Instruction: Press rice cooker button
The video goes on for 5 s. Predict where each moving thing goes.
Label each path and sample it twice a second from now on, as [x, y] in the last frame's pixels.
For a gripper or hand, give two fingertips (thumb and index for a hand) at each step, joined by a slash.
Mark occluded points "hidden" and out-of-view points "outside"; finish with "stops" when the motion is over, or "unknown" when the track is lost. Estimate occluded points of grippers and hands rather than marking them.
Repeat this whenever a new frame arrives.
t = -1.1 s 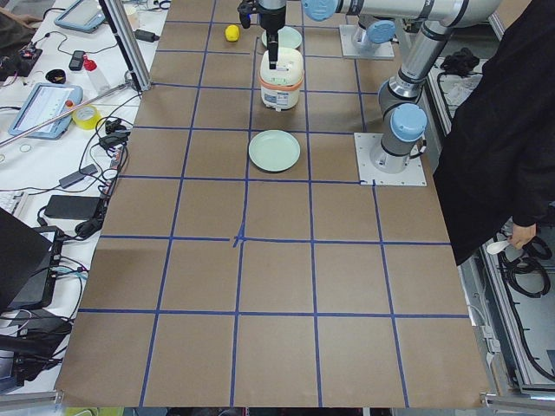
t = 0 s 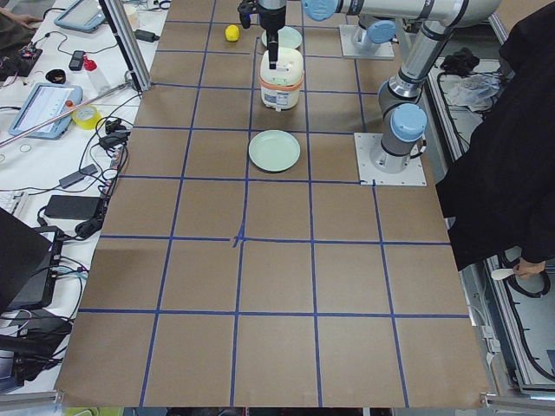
white rice paddle: [506, 273] [510, 272] [515, 271] [516, 270] [514, 270] [515, 269] [518, 268] [523, 270] [529, 271] [527, 270] [525, 268]
right gripper: [273, 15]/[273, 13] [275, 20]/[275, 18] [276, 25]/[276, 23] [278, 35]/[278, 33] [280, 47]/[280, 45] [281, 50]/[281, 48] [280, 46]/[280, 45] [277, 36]/[277, 34] [275, 25]/[275, 23] [274, 20]/[274, 18] [273, 15]/[273, 13]
human hand on the right: [514, 270]/[521, 276] [519, 269]/[526, 275] [523, 268]/[531, 274] [525, 268]/[533, 274] [523, 267]/[532, 273] [523, 266]/[532, 272] [524, 264]/[531, 270] [525, 260]/[531, 266] [525, 256]/[530, 263] stops

